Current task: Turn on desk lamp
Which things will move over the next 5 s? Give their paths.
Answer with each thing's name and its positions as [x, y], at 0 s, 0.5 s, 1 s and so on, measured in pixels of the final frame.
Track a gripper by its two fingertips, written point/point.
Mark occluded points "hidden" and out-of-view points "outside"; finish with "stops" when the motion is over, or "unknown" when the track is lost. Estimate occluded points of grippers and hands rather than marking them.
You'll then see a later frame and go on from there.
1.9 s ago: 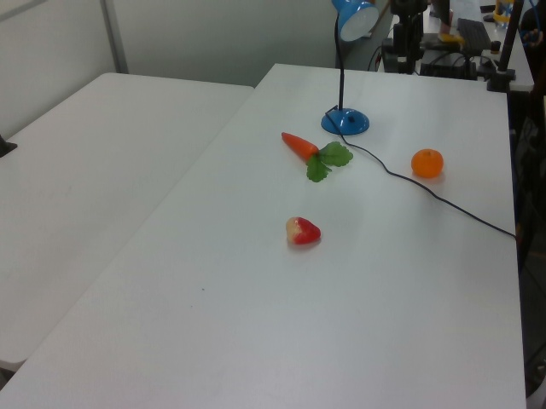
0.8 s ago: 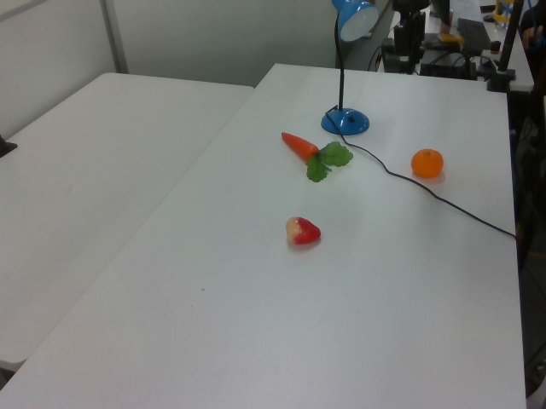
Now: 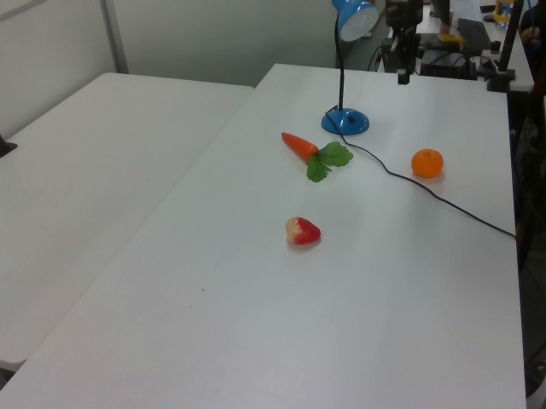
gripper: [403, 84]/[403, 84] [387, 91]/[387, 91] [385, 92]/[385, 92] [387, 96]/[387, 96] [379, 107]/[379, 107] [363, 105]/[362, 105] [357, 111]/[357, 111] [353, 114]/[353, 114] [350, 113]/[350, 113] stops

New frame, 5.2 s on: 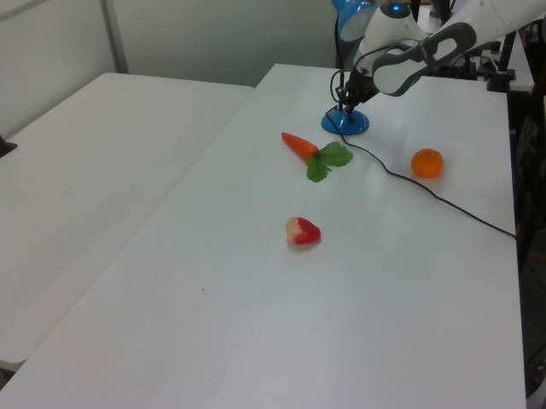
gripper: [348, 111]/[348, 111] [349, 113]/[349, 113] [349, 114]/[349, 114] [349, 116]/[349, 116] [349, 116]/[349, 116] [350, 116]/[350, 116] [351, 116]/[351, 116] [352, 115]/[352, 115] [373, 116]/[372, 117] [403, 85]/[391, 95] [416, 62]/[406, 74]

